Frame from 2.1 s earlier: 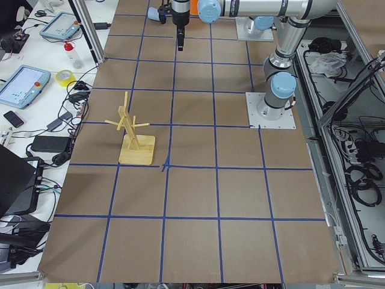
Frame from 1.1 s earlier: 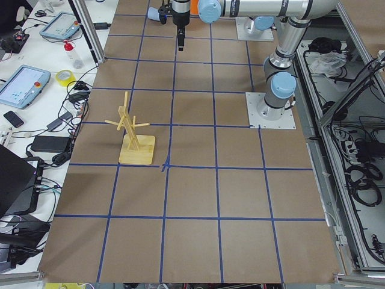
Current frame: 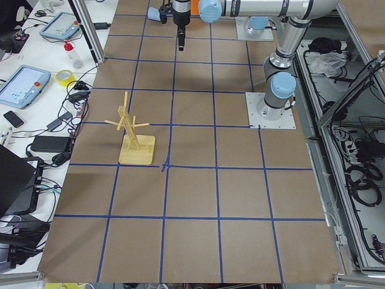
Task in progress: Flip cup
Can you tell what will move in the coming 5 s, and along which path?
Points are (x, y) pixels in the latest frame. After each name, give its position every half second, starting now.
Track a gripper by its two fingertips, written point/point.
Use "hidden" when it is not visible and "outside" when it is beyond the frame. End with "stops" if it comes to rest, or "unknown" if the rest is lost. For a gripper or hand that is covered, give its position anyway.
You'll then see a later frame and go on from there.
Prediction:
light blue cup: (155, 14) (155, 14) (155, 14) (154, 13) (153, 11) (152, 13) (152, 17) (154, 35) (157, 49) (161, 56) (165, 63)
robot's right gripper: outside (159, 10)/(161, 2) (159, 18)/(160, 11) (156, 20)/(157, 14) (154, 17)/(154, 15) (152, 15)/(151, 13) (156, 22)/(153, 21) (157, 37)/(154, 37) (160, 57)/(157, 56) (166, 66)/(163, 66) (169, 68)/(166, 68)

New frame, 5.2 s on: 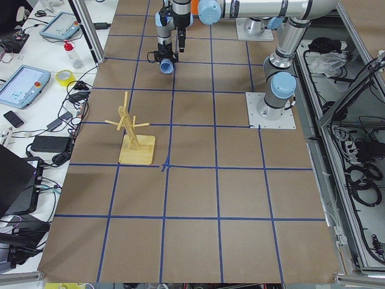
robot's left gripper: (182, 53)/(181, 41) (182, 52)/(181, 41) (182, 53)/(181, 41) (182, 53)/(181, 41) (181, 53)/(181, 41) (181, 54)/(181, 42) (181, 54)/(181, 42) (180, 54)/(179, 42) (174, 56)/(173, 42) (166, 62)/(164, 46) (165, 67)/(163, 51)
robot's right gripper: (170, 69)/(166, 69) (175, 68)/(162, 68) (169, 43)/(156, 41) (171, 5)/outside outside outside outside outside stops

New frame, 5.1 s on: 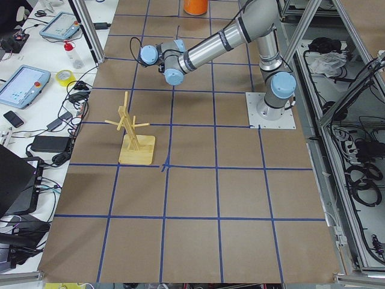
light blue cup: hidden hidden hidden hidden hidden (157, 70) (148, 84) (145, 91) (143, 96) (144, 97) (145, 98)
robot's left gripper: (165, 68)/(163, 52) (166, 71)/(164, 57) (166, 64)/(165, 55) (167, 61)/(166, 56) (165, 56)/(165, 56) (160, 64)/(160, 64) (147, 77)/(147, 77) (142, 85)/(142, 84) (144, 89)/(144, 88) (145, 92)/(145, 91) (145, 89)/(146, 81)

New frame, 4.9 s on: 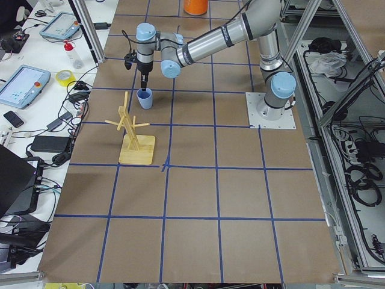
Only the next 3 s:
robot's left gripper: (144, 90)/(145, 84) (155, 73)/(156, 61) (174, 55)/(175, 42) (180, 51)/(182, 39) (178, 53)/(179, 41) stops

